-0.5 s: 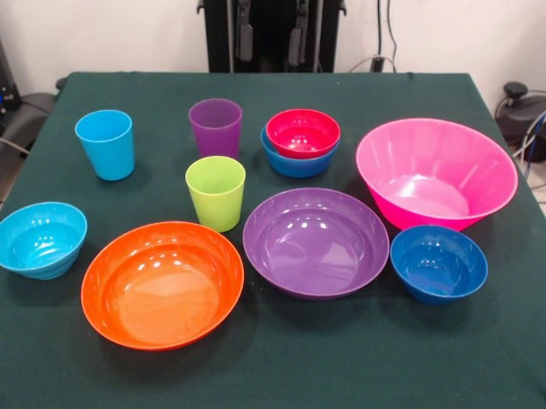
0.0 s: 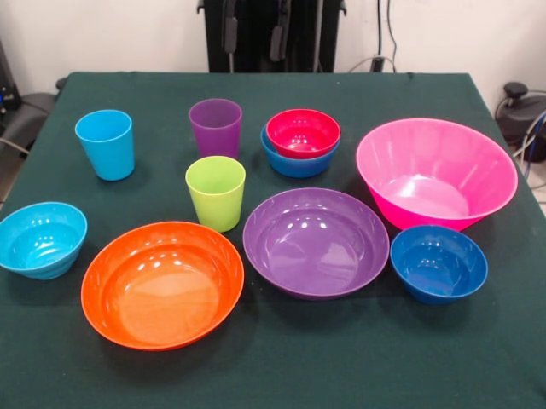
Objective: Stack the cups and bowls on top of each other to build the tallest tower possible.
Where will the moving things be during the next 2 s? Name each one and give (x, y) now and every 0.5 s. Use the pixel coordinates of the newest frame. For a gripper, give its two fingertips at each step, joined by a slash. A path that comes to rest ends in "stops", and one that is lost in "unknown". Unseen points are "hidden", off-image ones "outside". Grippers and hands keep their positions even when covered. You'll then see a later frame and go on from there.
gripper: (274, 57)/(238, 51) (259, 106)/(225, 99) (263, 149)/(230, 144) (246, 154)/(215, 150) (233, 137)/(200, 133)

